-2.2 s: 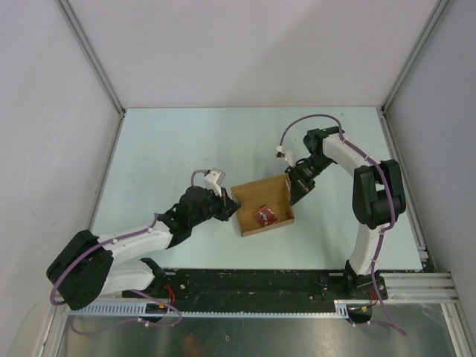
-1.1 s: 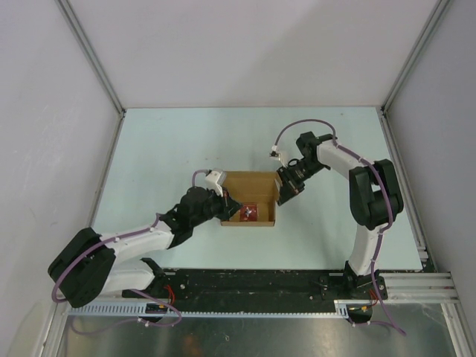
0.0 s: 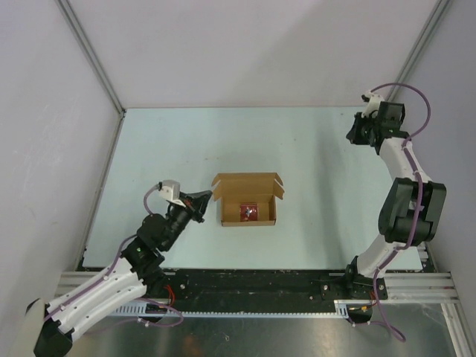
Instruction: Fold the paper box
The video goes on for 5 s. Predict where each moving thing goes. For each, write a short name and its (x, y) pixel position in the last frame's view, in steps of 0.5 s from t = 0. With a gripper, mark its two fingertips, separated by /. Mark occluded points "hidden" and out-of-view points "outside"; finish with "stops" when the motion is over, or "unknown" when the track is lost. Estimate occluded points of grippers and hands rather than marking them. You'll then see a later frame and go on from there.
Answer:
brown cardboard box: (248, 199) (248, 199) (248, 199) (248, 200) (252, 204) (254, 210) stops
robot's left gripper: (210, 191)/(210, 191) (187, 182)/(187, 182) (206, 187)/(206, 187) (217, 186)/(217, 186) (223, 191)/(223, 191) (227, 194)/(227, 194) (225, 204)/(225, 204) (226, 206)/(226, 206) (229, 209)/(229, 209) stops
robot's right gripper: (349, 136)/(349, 136) (337, 136)/(337, 136) (293, 173)/(293, 173) (285, 188)/(285, 188) (282, 196)/(282, 196) (281, 201)/(281, 201) (282, 206)/(282, 206) (283, 208)/(283, 208) (282, 209)/(282, 209) (280, 211)/(280, 211) (282, 214)/(282, 214)

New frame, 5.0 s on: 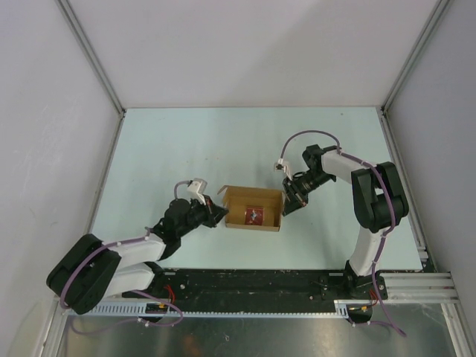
robot's left gripper: (228, 210)/(228, 210) (229, 213)/(229, 213) (236, 219)/(236, 219) (201, 163)/(210, 166) (207, 175)/(207, 175) (226, 185)/(226, 185) (225, 194)/(225, 194) (229, 195)/(229, 195) (228, 204)/(228, 204) (227, 207)/(227, 207) (225, 210)/(225, 210)
robot's right gripper: (283, 214)/(283, 214) (284, 214)/(284, 214) (287, 207)/(287, 207) (286, 205)/(286, 205) (285, 201)/(285, 201) (282, 200)/(282, 200) (282, 200)/(282, 200) (281, 200)/(281, 200) (281, 206)/(281, 206) (281, 212)/(281, 212) (282, 216)/(282, 216)

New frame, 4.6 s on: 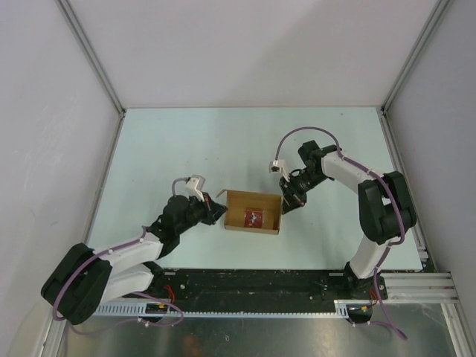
robot's left gripper: (227, 207)/(227, 207) (225, 210)/(225, 210) (224, 212)/(224, 212) (225, 213)/(225, 213) (217, 191)/(217, 191) (211, 163)/(212, 163) (212, 106)/(216, 105) (200, 116)/(206, 114) (216, 139)/(229, 134) (223, 164)/(236, 160) (214, 162)/(228, 158)
robot's right gripper: (281, 213)/(281, 213) (282, 217)/(282, 217) (281, 216)/(281, 216) (288, 203)/(288, 203) (302, 182)/(302, 182) (315, 168)/(315, 168) (338, 108)/(339, 108) (317, 151)/(319, 150) (310, 165)/(320, 164) (310, 171)/(324, 170) (332, 176)/(349, 180)

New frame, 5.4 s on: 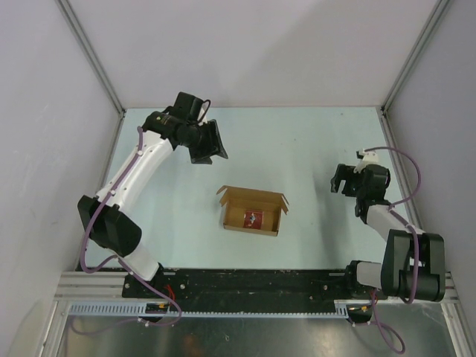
robot's left gripper: (212, 162)/(226, 157) (212, 162)/(226, 157) (210, 161)/(223, 155) (202, 158)/(217, 153) (198, 155)/(212, 149) (193, 146)/(207, 139) (194, 148)/(208, 141) (200, 154)/(214, 147) (212, 176)/(226, 170) (218, 189)/(233, 184) (217, 194)/(233, 190)
robot's right gripper: (332, 180)/(354, 182) (329, 172)/(352, 174) (329, 175)/(353, 177) (328, 175)/(352, 177) (329, 174)/(352, 176) (329, 174)/(352, 176) (330, 106)/(358, 112) (306, 128)/(329, 139) (272, 171)/(294, 184) (270, 190)/(292, 202) (267, 190)/(289, 202)

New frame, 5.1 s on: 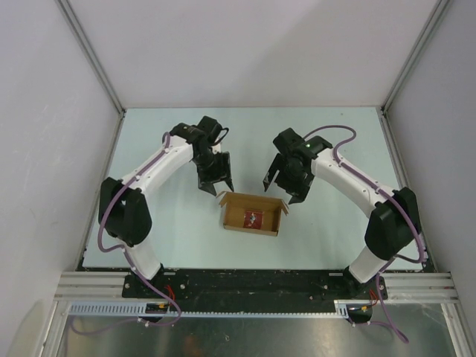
robot's left gripper: (217, 195)/(233, 190) (217, 197)/(236, 192) (218, 196)/(237, 191) (223, 201)/(243, 197) (224, 203)/(244, 199) (220, 206)/(244, 200) (222, 206)/(246, 201) (227, 205)/(251, 200) stops
robot's right gripper: (267, 191)/(289, 202) (266, 192)/(290, 203) (265, 194)/(288, 205) (262, 195)/(285, 206) (261, 195)/(284, 207) (266, 198)/(289, 208) (263, 199)/(287, 209) (258, 196)/(280, 208) (267, 195)/(290, 207) (274, 197)/(296, 212) (267, 203)/(289, 218)

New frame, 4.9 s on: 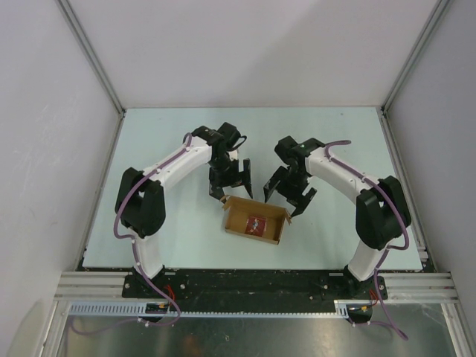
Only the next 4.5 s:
brown cardboard box: (256, 219) (254, 217) (252, 212) (252, 208) (249, 210) (248, 213) stops
small red packet: (256, 226) (254, 225) (253, 219) (253, 214) hidden hidden hidden hidden hidden hidden
robot's left gripper: (228, 203)/(251, 197) (229, 203)/(252, 198) (230, 200)/(251, 195) (225, 196)/(245, 193) (217, 206)/(237, 204) (212, 214)/(232, 212) (212, 213)/(230, 212) (211, 216)/(228, 215) (213, 215)/(228, 214) (221, 211)/(236, 208)
robot's right gripper: (267, 203)/(289, 217) (263, 202)/(281, 216) (264, 200)/(277, 209) (264, 192)/(277, 198) (268, 197)/(277, 200) (269, 206)/(280, 209) (270, 209)/(279, 211) (269, 211)/(278, 212) (266, 209)/(275, 210) (265, 206)/(274, 208)

